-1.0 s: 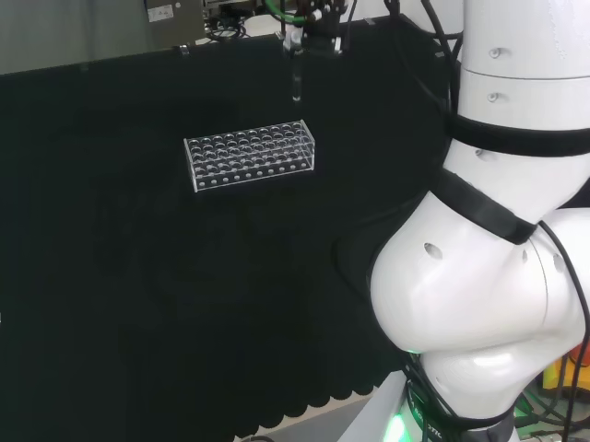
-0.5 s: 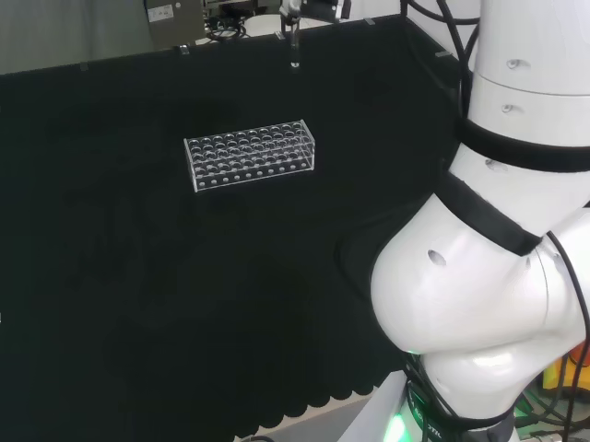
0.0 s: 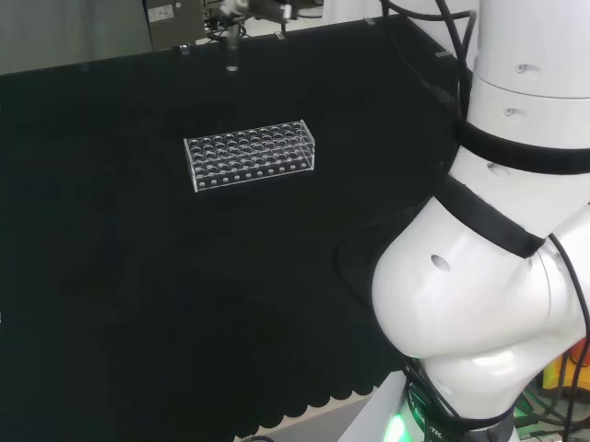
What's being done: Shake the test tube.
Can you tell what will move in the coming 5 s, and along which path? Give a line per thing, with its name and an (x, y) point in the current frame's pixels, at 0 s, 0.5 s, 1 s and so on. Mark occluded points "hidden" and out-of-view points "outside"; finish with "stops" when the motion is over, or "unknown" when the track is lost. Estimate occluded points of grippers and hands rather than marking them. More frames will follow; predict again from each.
clear test tube: (232, 36) (184, 37) (252, 41) (337, 41) (329, 39) (287, 42) (258, 47) (246, 50) (299, 46) (352, 41) (285, 41)
robot's hand: (243, 17) (193, 15) (261, 23) (344, 21) (339, 19) (278, 26) (229, 29) (256, 32) (331, 28) (358, 22) (297, 23)

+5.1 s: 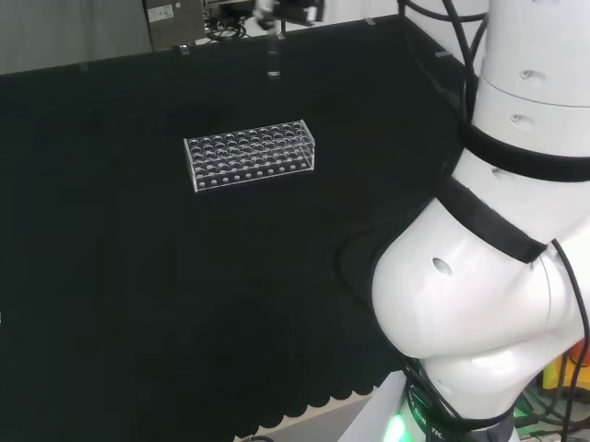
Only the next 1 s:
clear test tube: (272, 41) (211, 39) (230, 44)
robot's hand: (279, 21) (208, 17) (240, 25)

